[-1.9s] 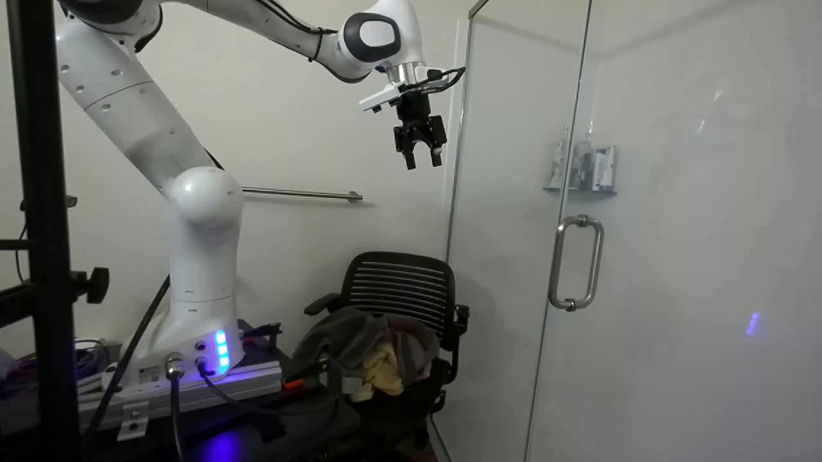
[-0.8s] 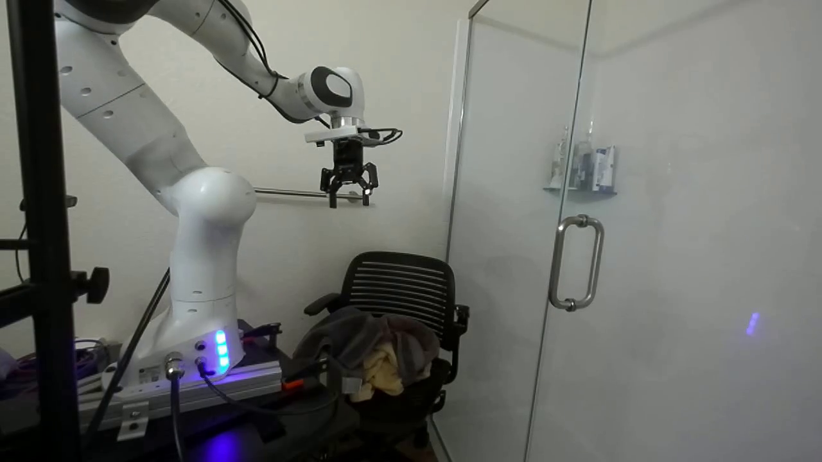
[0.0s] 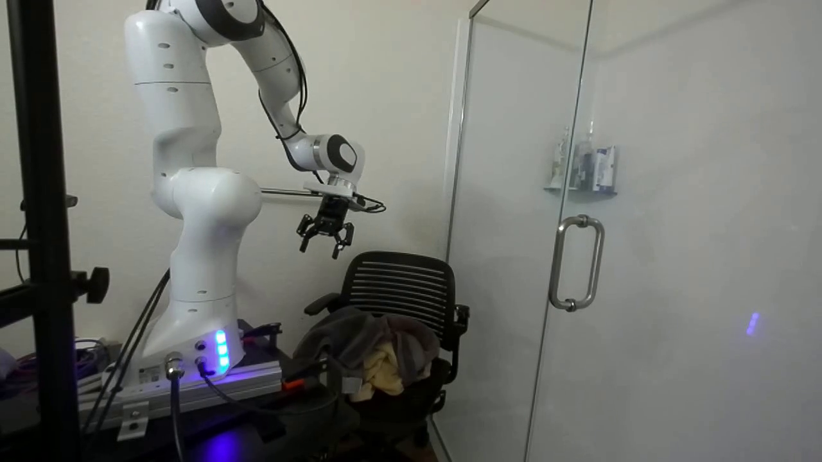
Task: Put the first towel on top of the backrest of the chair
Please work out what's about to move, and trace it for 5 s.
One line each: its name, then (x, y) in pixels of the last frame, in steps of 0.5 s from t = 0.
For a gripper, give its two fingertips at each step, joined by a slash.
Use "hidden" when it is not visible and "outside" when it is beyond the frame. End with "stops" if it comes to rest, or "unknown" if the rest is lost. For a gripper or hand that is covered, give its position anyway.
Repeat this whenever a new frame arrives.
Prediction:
gripper: (335, 257)/(305, 251) (329, 260)/(304, 251) (328, 266)/(309, 255) (345, 281)/(331, 272) (344, 286)/(332, 277) (349, 296)/(340, 286) (356, 303)/(350, 292) (355, 315)/(348, 305) (357, 324)/(350, 314) (363, 328)/(356, 318) (363, 335)/(357, 328)

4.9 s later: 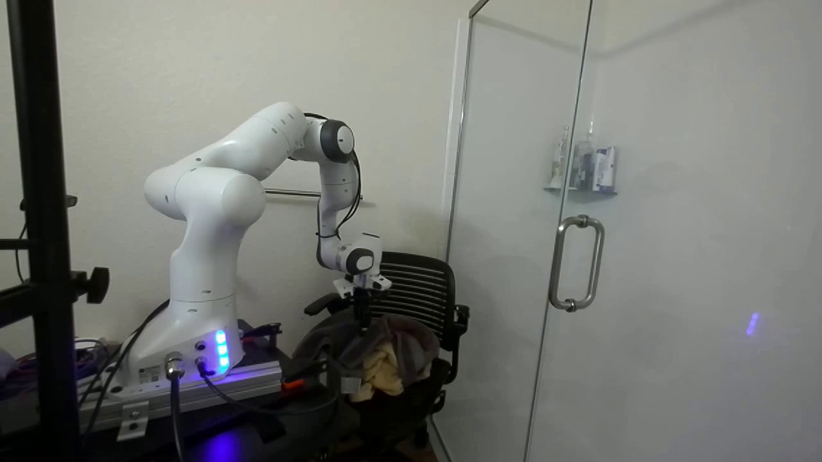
dark gray towel: (337, 341) (338, 343) (339, 342) (341, 336) (348, 316) (357, 281) (358, 276) (375, 232) (389, 177) (390, 166) (408, 181)
gripper: (363, 334)/(357, 326) (362, 335)/(360, 332) (361, 333)/(361, 332) (372, 307)/(372, 307) (368, 269)/(367, 268) (371, 214)/(371, 213) (369, 211)/(368, 210) (384, 166)/(384, 165) (394, 92)/(393, 90) (396, 93)/(395, 92) (419, 111)/(419, 110)

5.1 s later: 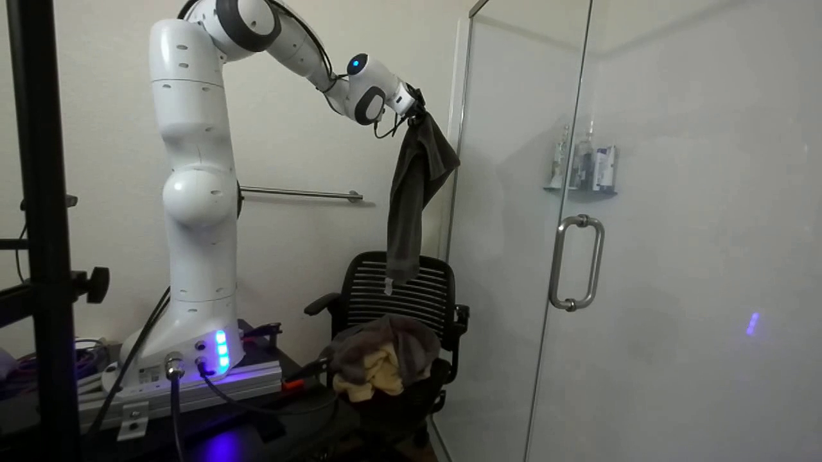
dark gray towel: (415, 185) (434, 159) (406, 133) (405, 175) (416, 204) (418, 209) (423, 203) (433, 182) (438, 171) (435, 175) (431, 180)
gripper: (428, 117)/(428, 116) (441, 80)/(441, 78) (417, 62)/(417, 61) (421, 110)/(421, 108) (430, 148)/(430, 147) (447, 170)/(447, 169) (433, 129)/(433, 128) (442, 92)/(443, 91) (442, 109)/(442, 108) (440, 117)/(440, 116) (441, 117)/(441, 116)

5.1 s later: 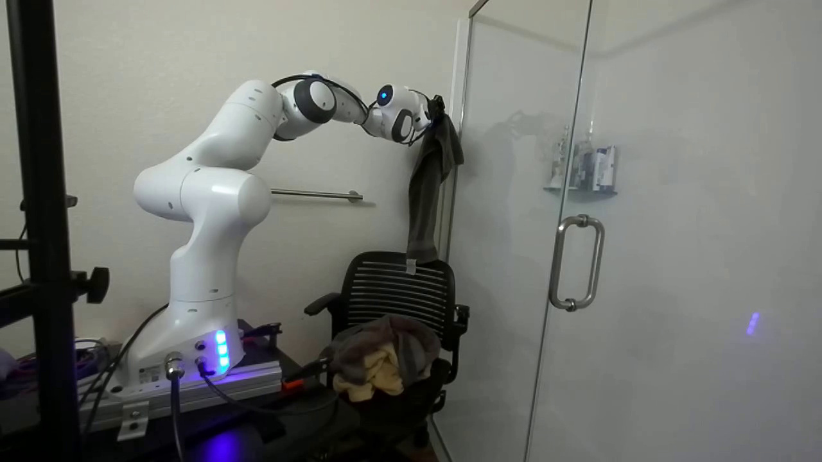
dark gray towel: (430, 181) (445, 171) (442, 180) (430, 205) (433, 213) (434, 221) (433, 226) (431, 227) (428, 228) stops
gripper: (445, 117)/(446, 115) (459, 105)/(460, 104) (450, 116)/(450, 114) (449, 140)/(450, 139) (460, 154)/(461, 153) (465, 166)/(466, 166) (456, 174)/(457, 173) (442, 173)/(443, 172) (439, 176)/(440, 176) (419, 184)/(420, 183) (436, 189)/(436, 189)

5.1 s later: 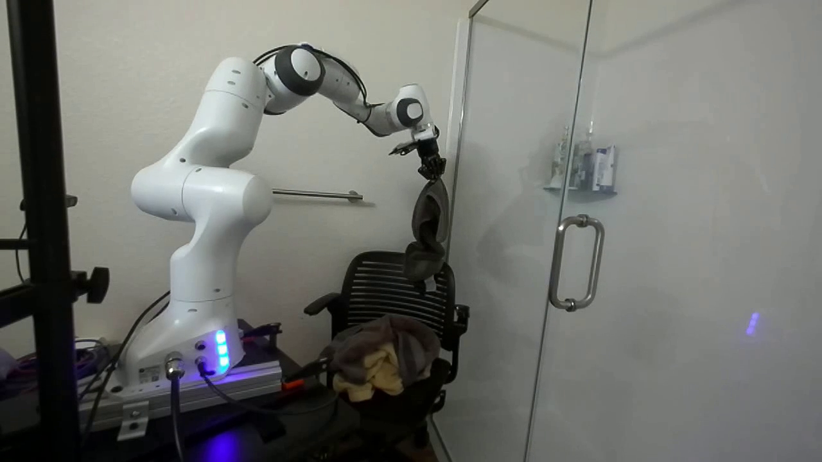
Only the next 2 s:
dark gray towel: (428, 235) (423, 237) (420, 239) (421, 249) (420, 264)
gripper: (438, 188)/(439, 187) (421, 183)/(422, 182) (420, 197)/(421, 196) stops

